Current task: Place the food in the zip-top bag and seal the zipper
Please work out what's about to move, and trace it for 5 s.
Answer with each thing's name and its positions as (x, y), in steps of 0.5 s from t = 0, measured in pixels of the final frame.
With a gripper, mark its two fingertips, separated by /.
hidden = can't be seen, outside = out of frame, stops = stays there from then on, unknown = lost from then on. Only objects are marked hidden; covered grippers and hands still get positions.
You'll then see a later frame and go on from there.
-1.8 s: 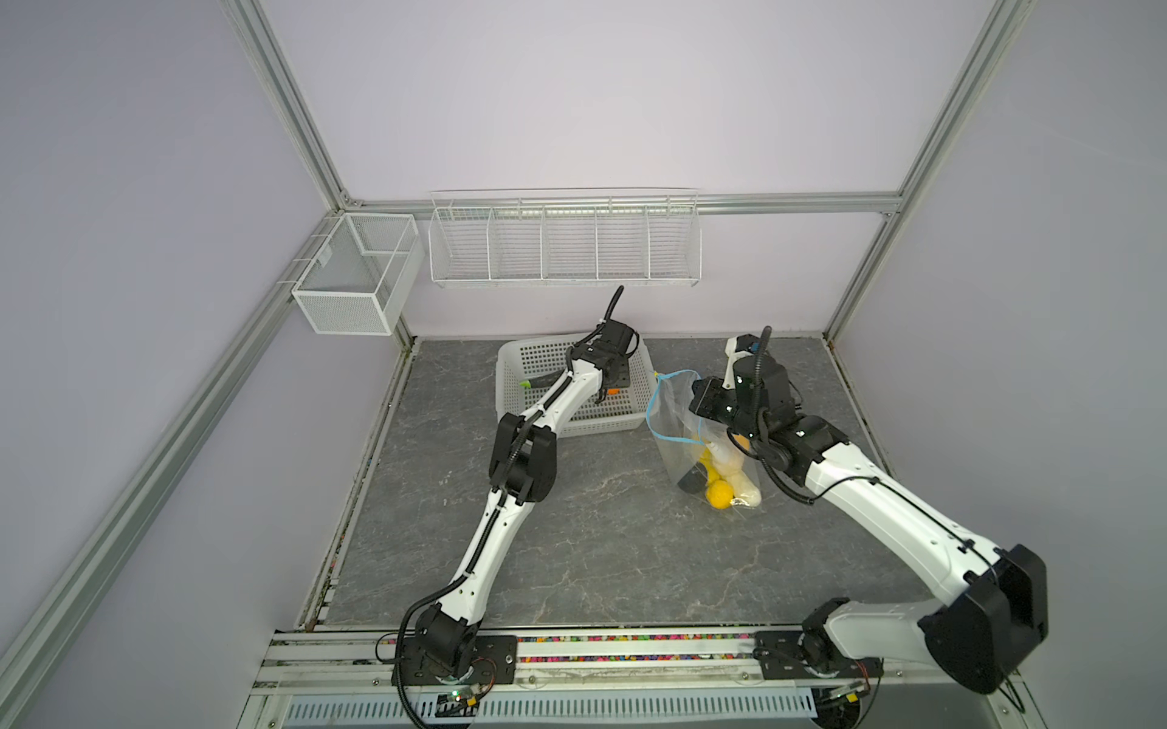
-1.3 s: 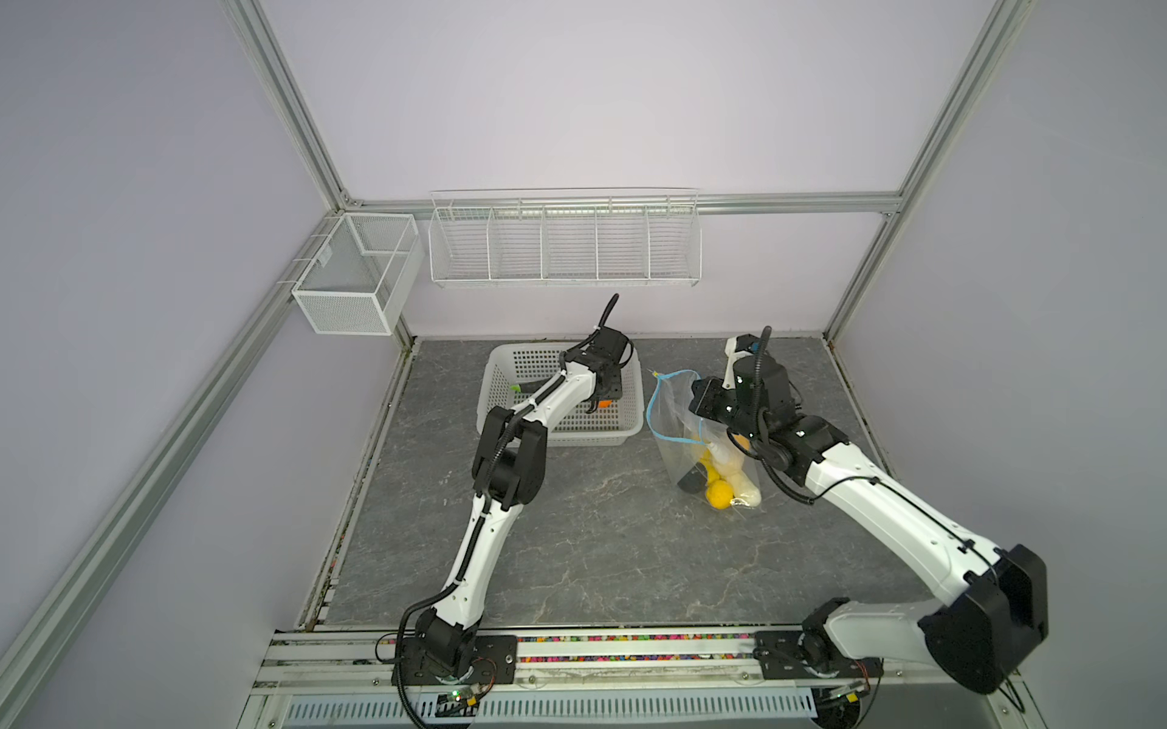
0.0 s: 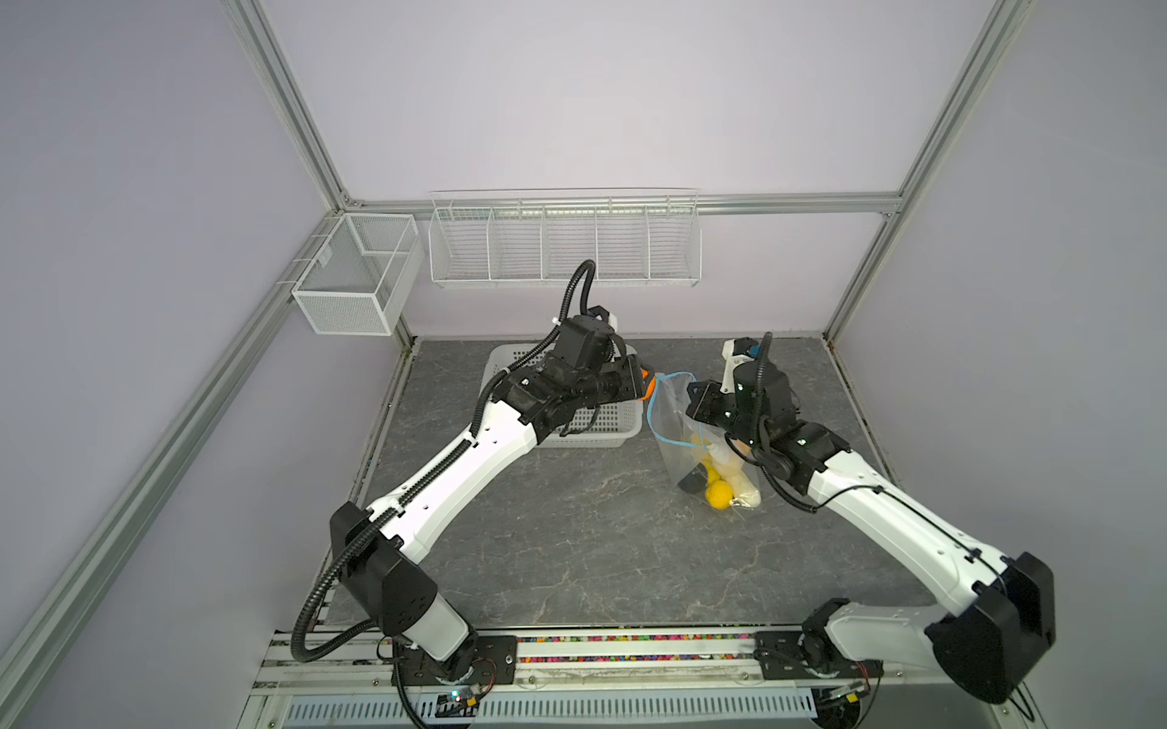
small orange fruit: (647, 385) (657, 393) (667, 401) (674, 408) (696, 439) (692, 447) (688, 449) stops
left gripper: (645, 394)/(651, 374) (656, 401)/(662, 382) (667, 409)/(672, 390) (673, 414)/(678, 395) (667, 415)/(671, 389) (610, 393)/(611, 367) (573, 389)/(571, 366) (556, 391)/(557, 372) stops

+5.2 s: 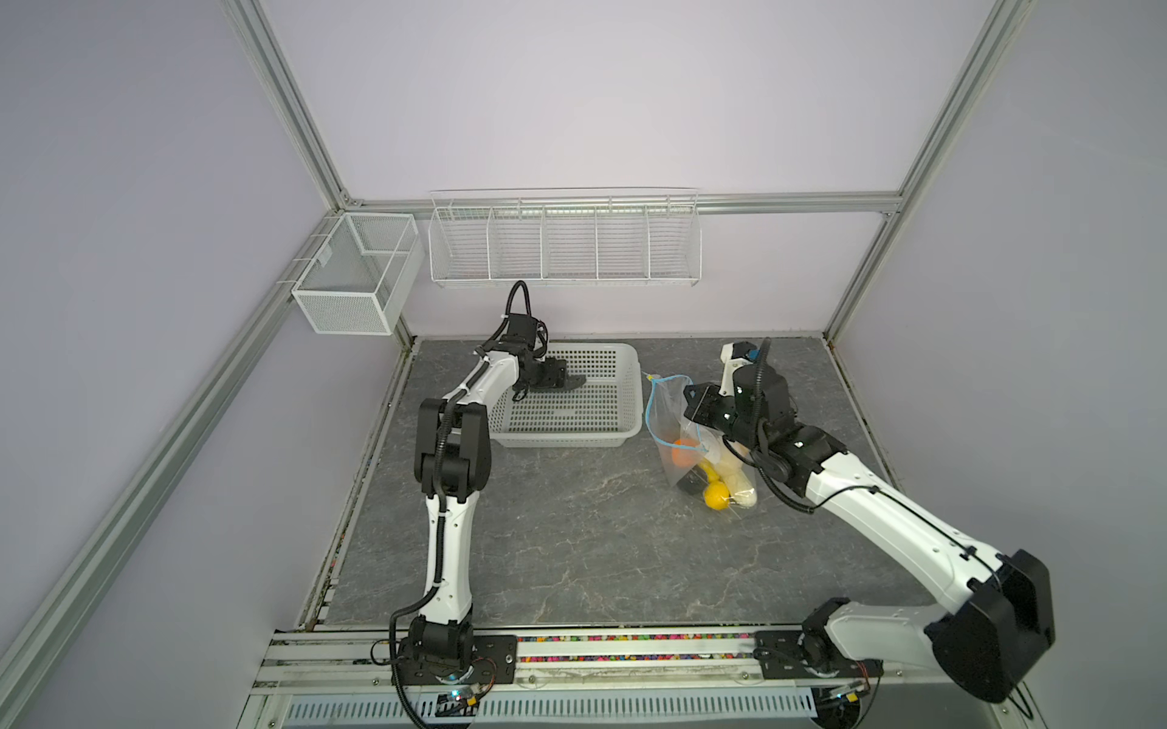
dark eggplant with green stem: (558, 381) (569, 390) (572, 386) (573, 385) (573, 383) (569, 384) (566, 389) (564, 397) (563, 404) (566, 413) (567, 416)
left gripper: (558, 386)/(560, 374) (574, 399)/(576, 383) (573, 392)/(575, 377) (580, 395)/(589, 381) (576, 392)/(591, 377) (572, 394)/(588, 381) (567, 402)/(585, 389) (561, 412)/(579, 400) (560, 422)/(582, 413) (558, 436)/(585, 430) (551, 433)/(583, 424)

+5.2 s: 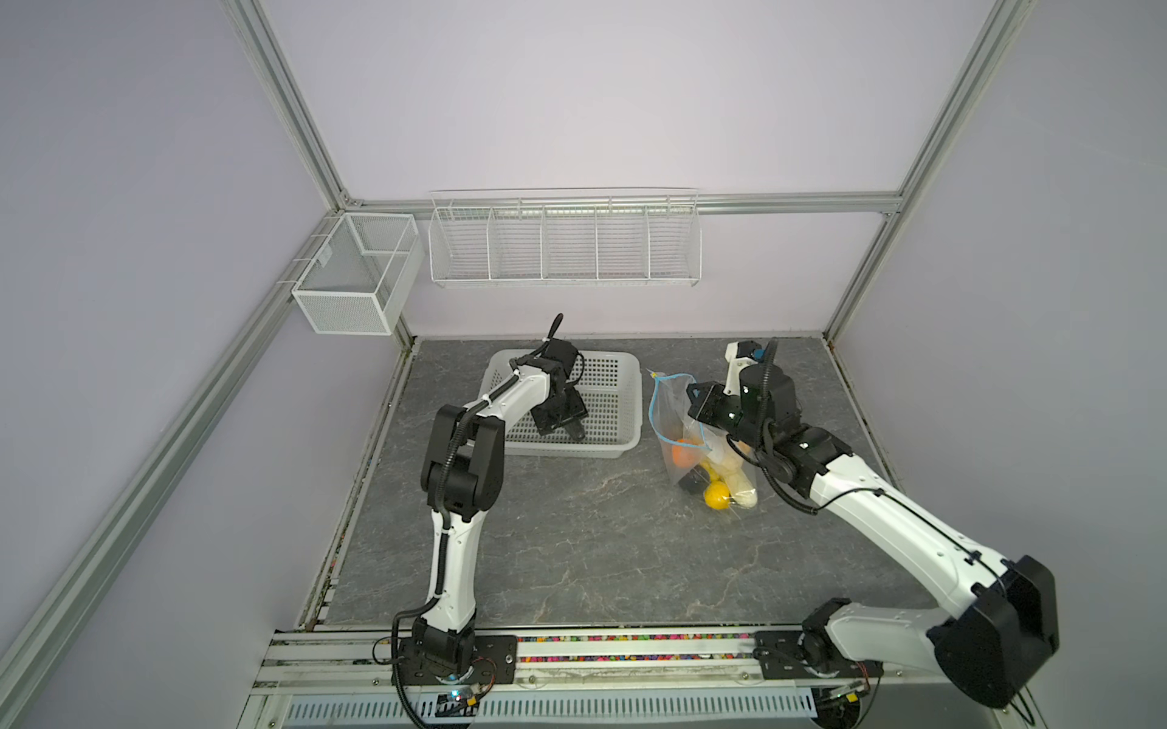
dark eggplant with green stem: (567, 416) (567, 416) (565, 416) (565, 412) (570, 404) (586, 389) (617, 380) (642, 377) (648, 369) (655, 372) (660, 375)
left gripper: (547, 430)/(582, 419) (549, 413)/(577, 403) (552, 410)/(569, 403) (554, 403)/(568, 398) (561, 395)/(575, 390) (577, 382)/(590, 375) (608, 376)/(620, 369) (634, 375)/(646, 367) (641, 368)/(653, 361) (650, 369)/(661, 362) (654, 371)/(667, 364)
right gripper: (687, 390)/(689, 385) (686, 392)/(687, 386) (686, 392)/(687, 386) (685, 392)/(687, 387) (683, 393)/(685, 388) (681, 391)/(682, 386) (677, 386)/(679, 381) (675, 383)/(677, 377) (675, 382)/(677, 376) (676, 372)/(678, 367) (675, 369)/(677, 364)

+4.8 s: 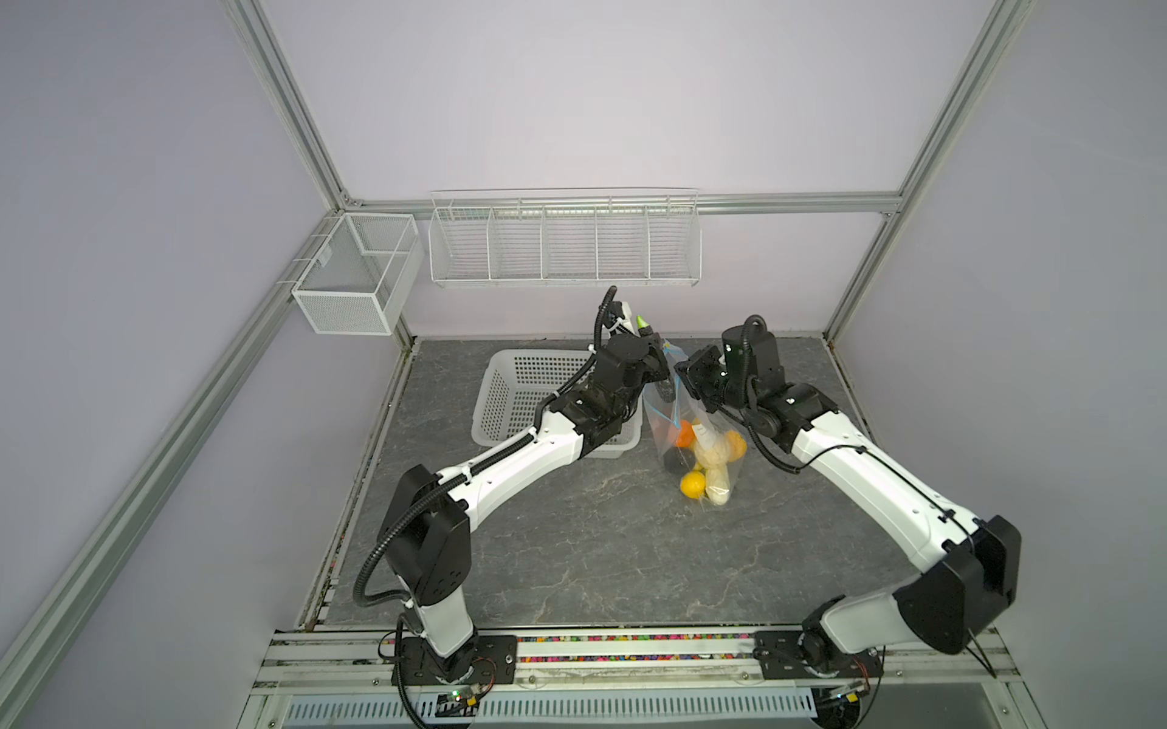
white perforated basket: (558, 401) (558, 401) (558, 401) (558, 401) (558, 401) (558, 401) (558, 401) (558, 401) (558, 398) (561, 388) (565, 373)
dark eggplant with green stem: (658, 372) (661, 379) (663, 382) (665, 390) (668, 398) (672, 400) stops
left gripper: (653, 368)/(666, 361) (656, 374)/(669, 368) (658, 377)/(671, 371) (660, 383)/(678, 363) (657, 389)/(673, 364) (620, 419)/(631, 395) (597, 450)/(605, 428) (592, 458)/(601, 438) (589, 452)/(598, 436) (593, 439)/(601, 427) (597, 420)/(604, 409)

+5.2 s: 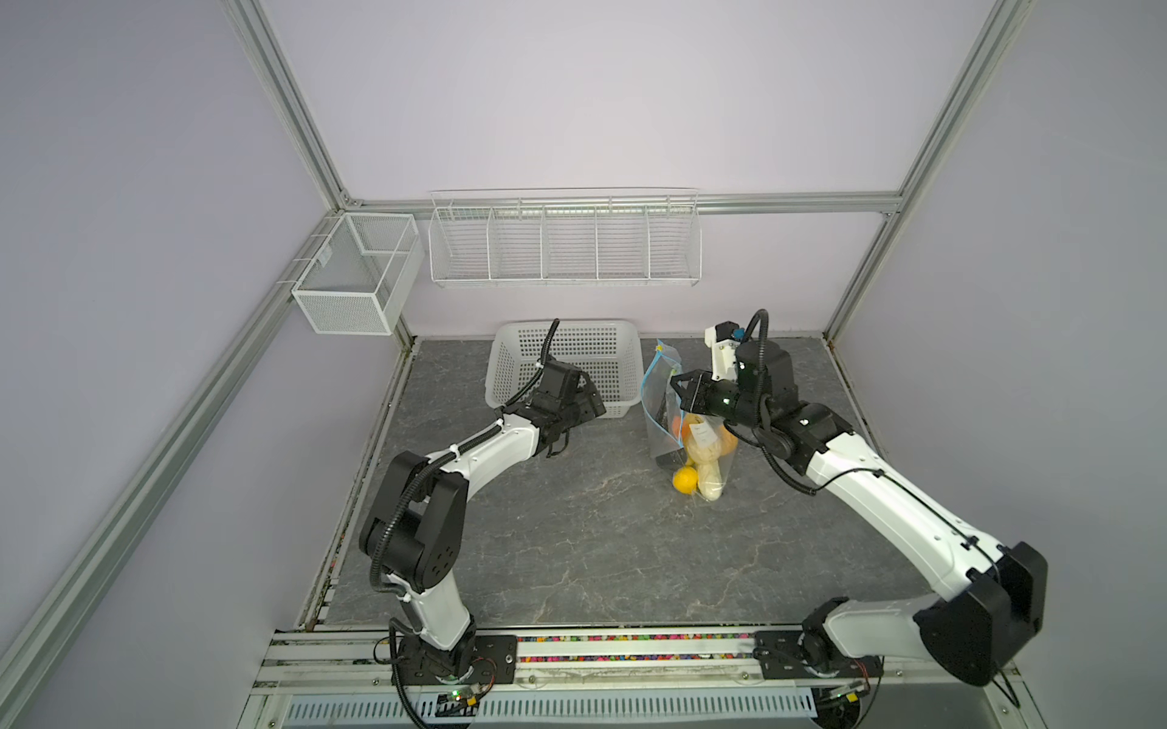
small orange fruit: (689, 428) (684, 430) (681, 431) (679, 432) (665, 432) (644, 437) (615, 456) stops
dark eggplant with green stem: (671, 408) (666, 410) (663, 414) (662, 417) (655, 416) (639, 429) (605, 471) stops
clear zip-top bag with blue zipper: (689, 423) (689, 428) (687, 431) (687, 433) (672, 431) (648, 433) (615, 450) stops
left gripper: (596, 414)/(604, 403) (605, 395)/(615, 374) (638, 404)/(650, 389) (641, 411)/(648, 402) (637, 406)/(643, 400) (625, 409)/(630, 403) (602, 432)/(606, 427) stops
right gripper: (669, 383)/(671, 377) (673, 388)/(675, 383) (673, 388)/(675, 383) (674, 388)/(676, 383) (670, 382)/(672, 377) (653, 380)/(655, 375) (611, 389)/(614, 382) (622, 420)/(631, 397) (666, 476)/(680, 429) (659, 451)/(670, 428) (660, 434)/(665, 429)

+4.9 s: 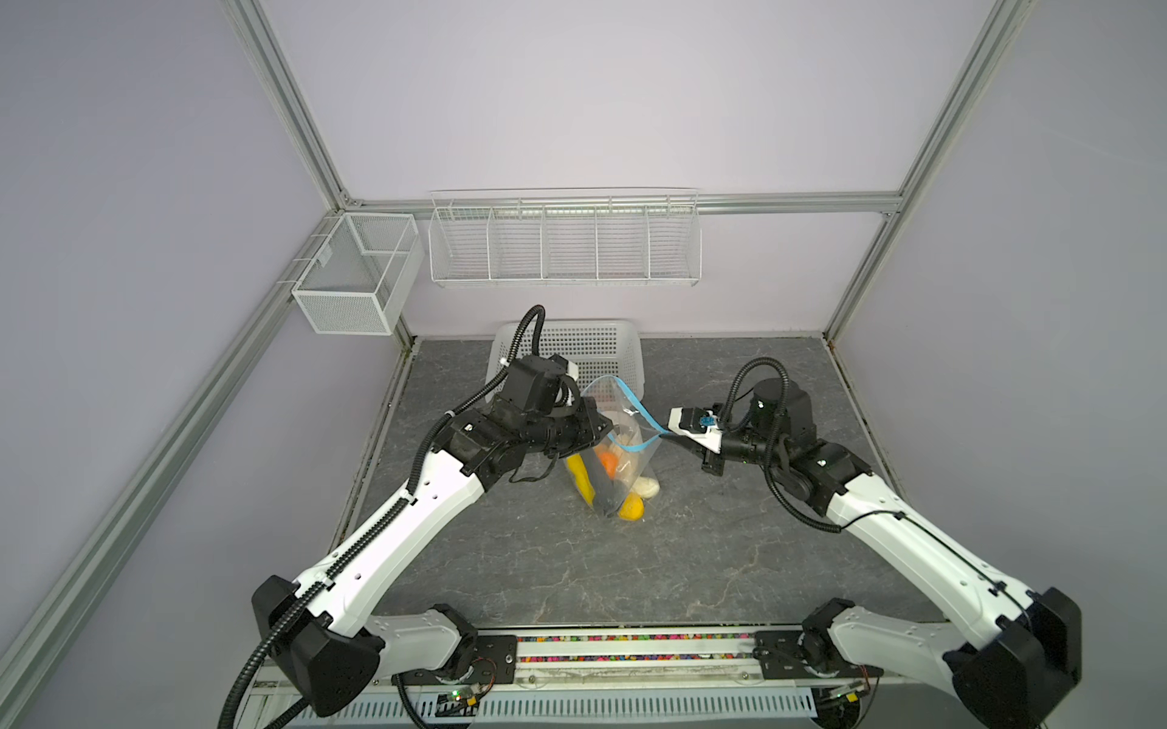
small orange fruit: (611, 459) (610, 456) (608, 450) (602, 460) (601, 463) (606, 464) (609, 463) (608, 462) (607, 461) (592, 471) (584, 481)
left gripper: (609, 430)/(613, 425) (602, 425)/(606, 419) (586, 417)/(590, 408) (559, 413)/(569, 390) (536, 444)/(549, 417) (524, 465)/(539, 442) (531, 453)/(543, 437) (533, 448)/(542, 437) (536, 444)/(542, 437) (549, 436)/(556, 430) (553, 440)/(560, 433)
right gripper: (660, 437)/(666, 432) (658, 421)/(661, 417) (656, 404)/(658, 400) (654, 402)/(655, 398) (658, 393)/(659, 390) (664, 383)/(666, 380) (665, 381)/(667, 377) (665, 381)/(666, 376) (664, 381)/(666, 376) (657, 410)/(659, 392) (622, 447)/(615, 414)

